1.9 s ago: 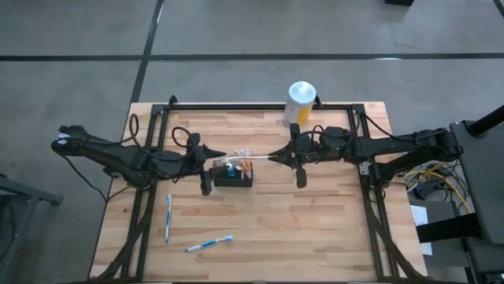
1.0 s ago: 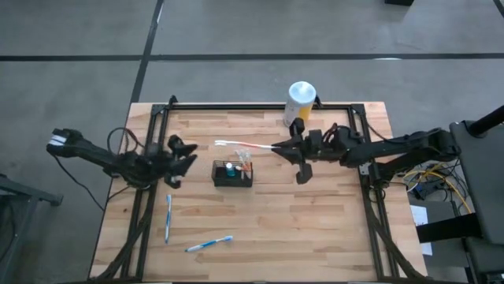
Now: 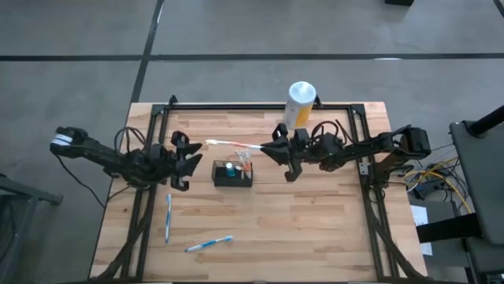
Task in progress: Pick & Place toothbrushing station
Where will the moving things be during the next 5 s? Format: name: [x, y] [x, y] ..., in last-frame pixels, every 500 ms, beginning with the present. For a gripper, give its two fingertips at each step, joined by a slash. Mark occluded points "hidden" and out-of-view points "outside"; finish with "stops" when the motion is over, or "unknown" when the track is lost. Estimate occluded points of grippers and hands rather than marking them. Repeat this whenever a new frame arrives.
orange and white toothbrush: [236, 144] [235, 152] [235, 153] stops
robot's left gripper: [200, 142]/[200, 152] [208, 140]/[209, 149] [209, 143]/[210, 153] [210, 144]/[210, 154] [210, 145]/[210, 154] [210, 149]/[210, 151] stops

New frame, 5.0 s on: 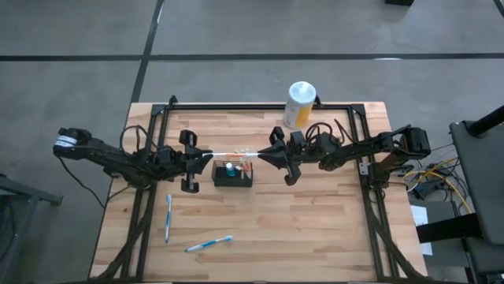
orange and white toothbrush: [232, 155] [234, 157] [235, 158] [239, 160] [242, 161] [242, 161] [240, 163] stops
robot's left gripper: [211, 150]/[211, 152] [212, 151]/[212, 153] [215, 152]/[216, 155] [226, 149]/[226, 151] [234, 148]/[234, 150] [239, 155]/[240, 157] [237, 154]/[237, 156] [239, 156]/[239, 158] [243, 161]/[244, 163] [243, 163]/[243, 165] [241, 165]/[241, 168]
robot's right gripper: [258, 154]/[258, 152] [260, 155]/[258, 150] [269, 152]/[264, 142] [286, 142]/[283, 129] [285, 145]/[282, 133] stops

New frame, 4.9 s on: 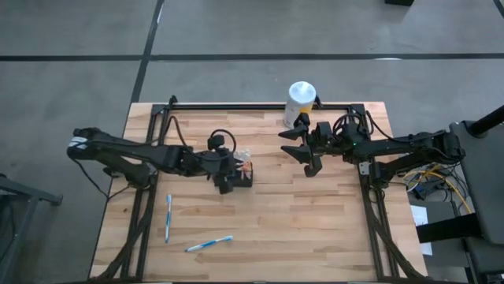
robot's left gripper: [241, 165]/[241, 167] [247, 163]/[247, 165] [246, 159]/[246, 161] [248, 161]/[248, 163] [252, 166]/[252, 168] [252, 165]/[252, 167] [252, 163]/[253, 168] [251, 149]/[253, 155] [240, 123]/[242, 129] [226, 145]/[227, 150] [231, 161]/[231, 162]

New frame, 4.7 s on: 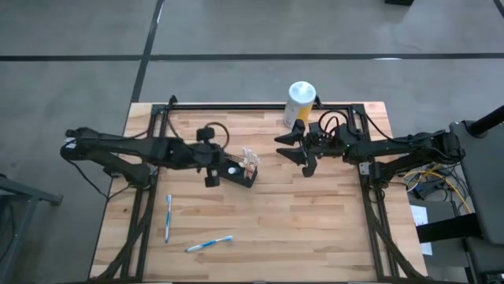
robot's left gripper: [227, 153]/[227, 155] [234, 166]/[234, 166] [233, 166]/[233, 166] [232, 168]/[232, 168] [230, 169]/[230, 169] [230, 166]/[230, 166] [232, 165]/[232, 166] [233, 160]/[233, 160] [235, 146]/[235, 147] [234, 117]/[234, 118] [229, 114]/[229, 114]

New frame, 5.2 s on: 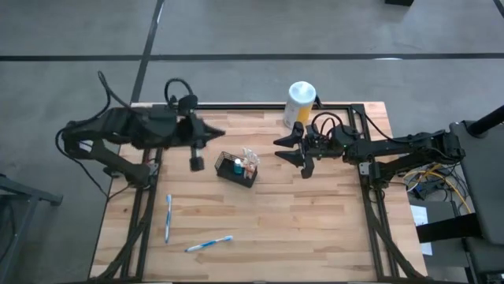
robot's left gripper: [219, 129]/[219, 130] [214, 159]/[215, 160] [218, 187]/[218, 188] [216, 193]/[216, 193] [198, 188]/[198, 188] stops
robot's right gripper: [275, 152]/[273, 143] [300, 145]/[297, 133] [312, 143]/[309, 130] [303, 146]/[301, 134] [288, 152]/[286, 141] [270, 163]/[270, 153] [262, 165]/[262, 156] [289, 173]/[287, 163] [301, 165]/[300, 155] [308, 166]/[308, 157] [311, 170]/[310, 161]

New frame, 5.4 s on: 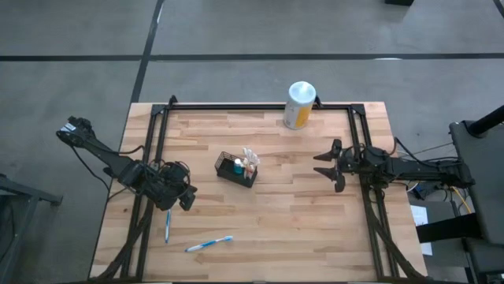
robot's left gripper: [196, 188]/[196, 188] [196, 188]/[196, 188] [193, 196]/[193, 197] [173, 195]/[173, 195] [175, 206]/[176, 206] [168, 210]/[169, 210] [170, 202]/[170, 202] [167, 202]/[172, 202] stops

